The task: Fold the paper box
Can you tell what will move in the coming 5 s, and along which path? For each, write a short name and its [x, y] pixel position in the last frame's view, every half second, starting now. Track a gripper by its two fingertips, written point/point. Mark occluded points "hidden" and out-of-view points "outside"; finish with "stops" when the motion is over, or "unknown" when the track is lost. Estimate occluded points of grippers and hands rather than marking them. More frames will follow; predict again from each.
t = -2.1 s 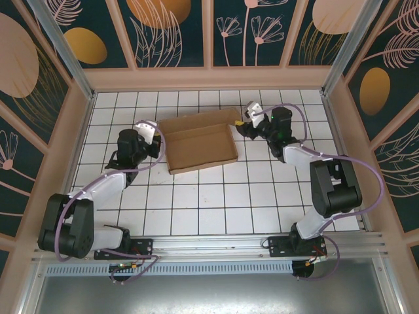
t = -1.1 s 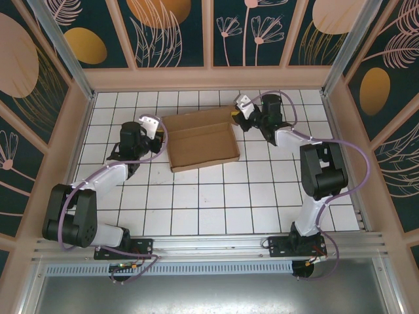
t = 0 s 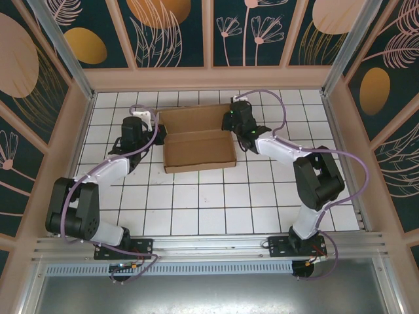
brown cardboard box: [198, 138] [198, 142] [199, 147] [197, 151] [203, 155] [212, 157] [210, 158] [206, 161] [204, 162] stops
robot's left gripper: [164, 127]/[164, 127] [165, 131]/[166, 131] [164, 137]/[165, 137] [162, 151]/[163, 151] [160, 160]/[161, 159] [163, 155]/[164, 155] [154, 147]/[157, 146] [151, 127]/[158, 125] [154, 126]/[162, 125] [161, 122]/[170, 121] [171, 138]/[180, 139]
robot's right gripper: [229, 115]/[229, 115] [231, 119]/[231, 119] [232, 126]/[233, 126] [232, 136]/[233, 136] [230, 150]/[243, 149] [239, 154]/[252, 154] [233, 159]/[250, 156] [228, 167]/[243, 161] [226, 175]/[239, 168] [231, 159]/[240, 155] [234, 164]/[246, 165]

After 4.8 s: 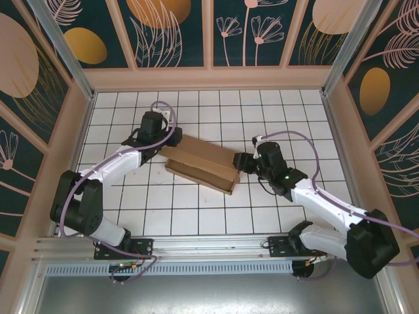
brown cardboard box: [202, 164] [203, 162] [203, 160] [202, 157] [202, 156] [202, 151] [203, 148] [202, 148] [203, 147] [203, 148] [202, 152]
robot's left gripper: [170, 130]/[179, 131] [170, 147]/[179, 147] [168, 145]/[175, 145] [164, 130]/[169, 129] [181, 144]/[185, 143] [182, 147]/[185, 146] [175, 144]/[187, 139] [162, 149]/[173, 137] [158, 150]/[167, 136] [174, 162]/[185, 148] [179, 158]/[190, 144]
robot's right gripper: [236, 157]/[247, 158] [235, 169]/[248, 171] [234, 158]/[246, 160] [233, 149]/[247, 149] [207, 173]/[215, 157] [203, 166]/[207, 155] [206, 164]/[208, 155] [206, 161]/[208, 156] [200, 143]/[209, 133] [215, 114]/[229, 111] [218, 124]/[232, 123]

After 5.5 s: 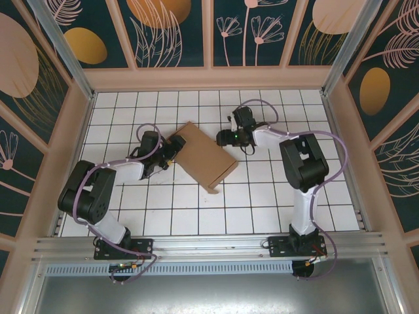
brown cardboard box: [201, 156] [198, 162] [198, 162] [200, 161] [203, 159] [205, 156] [204, 153] [201, 149] [194, 149] [188, 147] [188, 140]
robot's left gripper: [173, 157]/[184, 143] [168, 160]/[181, 147] [170, 165]/[183, 152] [173, 166]/[185, 153] [182, 162]/[191, 150] [188, 157]/[194, 148] [189, 154]/[193, 147] [183, 149]/[188, 142] [177, 151]/[182, 144] [172, 149]/[176, 142] [168, 147]/[175, 133]
robot's right gripper: [219, 141]/[233, 141] [215, 142]/[226, 143] [209, 146]/[217, 146] [215, 144]/[219, 146] [216, 144]/[219, 145] [218, 142]/[221, 144] [218, 140]/[223, 143] [227, 134]/[239, 136] [191, 167]/[201, 151] [188, 171]/[196, 152] [196, 155]/[199, 146]

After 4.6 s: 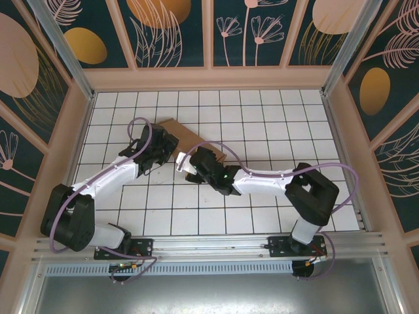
robot's left gripper: [171, 150]/[175, 142] [167, 148]/[175, 131] [137, 132]/[152, 115] [154, 120]/[170, 108] [166, 136]/[181, 125] [167, 130]/[180, 119] [159, 127]/[177, 119] [141, 119]/[162, 125] [122, 114]/[141, 115] [120, 110]/[139, 111] [110, 118]/[127, 114]
robot's right gripper: [190, 169]/[197, 151] [198, 154]/[202, 145] [207, 143]/[210, 133] [207, 156]/[208, 146] [205, 156]/[206, 145] [208, 152]/[212, 135] [213, 136]/[222, 122] [222, 135]/[232, 123] [220, 140]/[227, 129] [231, 148]/[234, 136] [224, 150]/[230, 134]

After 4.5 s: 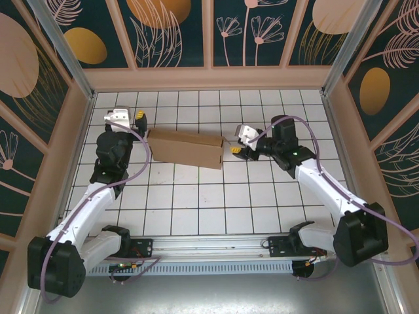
brown cardboard box: [186, 148] [185, 148] [185, 148] [189, 142] [198, 133] stops
robot's left gripper: [120, 110]/[139, 111] [110, 118]/[127, 115] [110, 117]/[125, 111] [110, 117]/[125, 111] [113, 114]/[128, 108] [116, 112]/[132, 106] [128, 97]/[147, 100] [149, 109]/[159, 120] [150, 115]/[157, 125] [152, 119]/[156, 125] [154, 121]/[156, 125]
robot's right gripper: [231, 148]/[234, 136] [224, 150]/[230, 134] [218, 153]/[223, 138] [214, 145]/[217, 135] [228, 131]/[230, 121] [230, 137]/[232, 120] [233, 118]/[240, 104] [234, 115]/[244, 107] [233, 119]/[244, 110] [233, 114]/[244, 105] [244, 107]/[253, 100]

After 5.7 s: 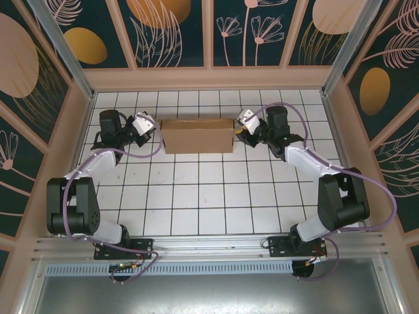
robot's right gripper: [237, 131]/[241, 126] [237, 123]/[240, 119] [239, 123]/[242, 119] [237, 122]/[242, 115] [236, 121]/[240, 116] [236, 117]/[236, 117] [236, 116]/[236, 116] [234, 115]/[234, 115] [233, 115]/[233, 115] [232, 121]/[232, 121] [230, 122]/[230, 122]

